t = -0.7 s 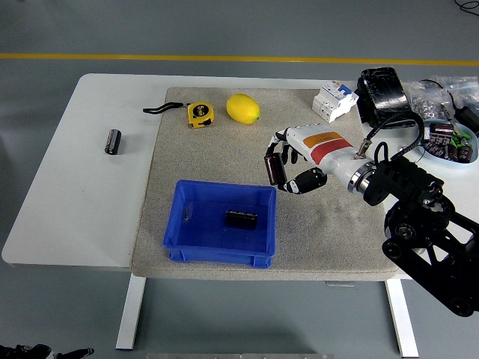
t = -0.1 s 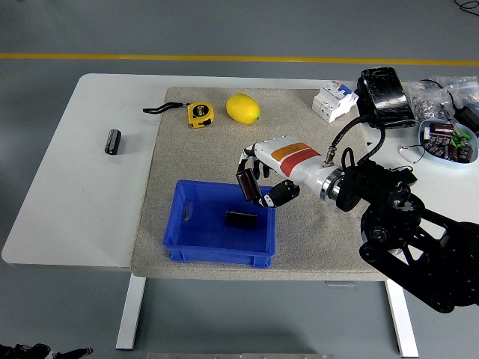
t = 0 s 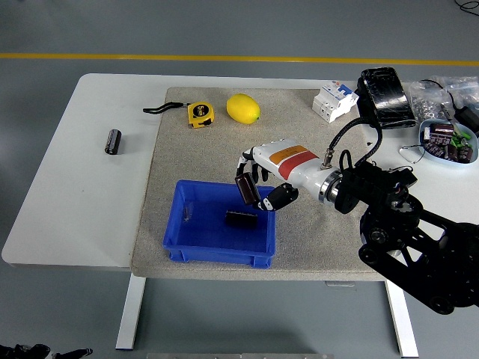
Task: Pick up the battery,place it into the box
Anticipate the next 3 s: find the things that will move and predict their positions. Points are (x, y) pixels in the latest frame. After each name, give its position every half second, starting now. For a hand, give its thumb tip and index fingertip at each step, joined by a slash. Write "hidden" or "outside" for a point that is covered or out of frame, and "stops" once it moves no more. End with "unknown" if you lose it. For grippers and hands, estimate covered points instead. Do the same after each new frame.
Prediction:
dark cylindrical battery: (248, 188) (242, 196) (239, 206) (240, 213) stops
dark cylindrical battery: (241, 219) (241, 220) (240, 231) (238, 247) stops
right robot hand: (253, 206)/(237, 176) (249, 213)/(233, 173) (247, 214)/(231, 167) (254, 197)/(241, 148) (285, 165)/(286, 118) (316, 173)/(319, 131) (325, 195)/(328, 157)

